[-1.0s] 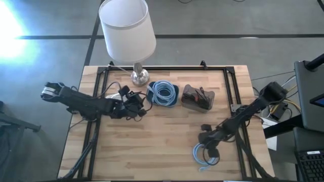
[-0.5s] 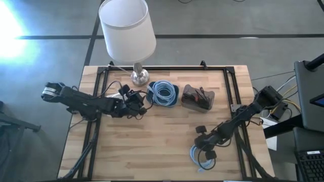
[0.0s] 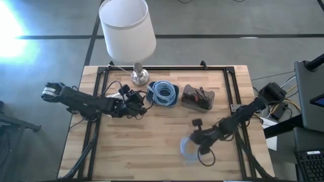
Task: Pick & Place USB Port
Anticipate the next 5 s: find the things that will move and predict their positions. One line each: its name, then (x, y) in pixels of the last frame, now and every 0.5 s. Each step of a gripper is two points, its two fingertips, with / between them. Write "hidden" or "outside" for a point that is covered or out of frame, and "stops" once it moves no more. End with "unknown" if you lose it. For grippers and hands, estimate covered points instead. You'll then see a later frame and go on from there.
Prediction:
coiled light blue cable: (191, 149) (171, 102) (163, 92) stops
robot's left gripper: (141, 91)/(145, 95) (141, 91)/(145, 95) (141, 91)/(145, 95) (141, 91)/(145, 95) (141, 91)/(145, 95) (140, 91)/(144, 95) (130, 89)/(134, 94) (132, 100)/(133, 105) (127, 99)/(128, 105) (126, 101)/(126, 107) (127, 103)/(127, 109)
robot's right gripper: (190, 139)/(189, 139) (177, 90)/(177, 90) (167, 86)/(167, 86) (165, 86)/(167, 84) (166, 88)/(168, 85) (165, 90)/(167, 87) (171, 94)/(173, 91) (189, 105)/(189, 103) (203, 116)/(202, 114) (208, 117)/(207, 114) (210, 121)/(208, 118)

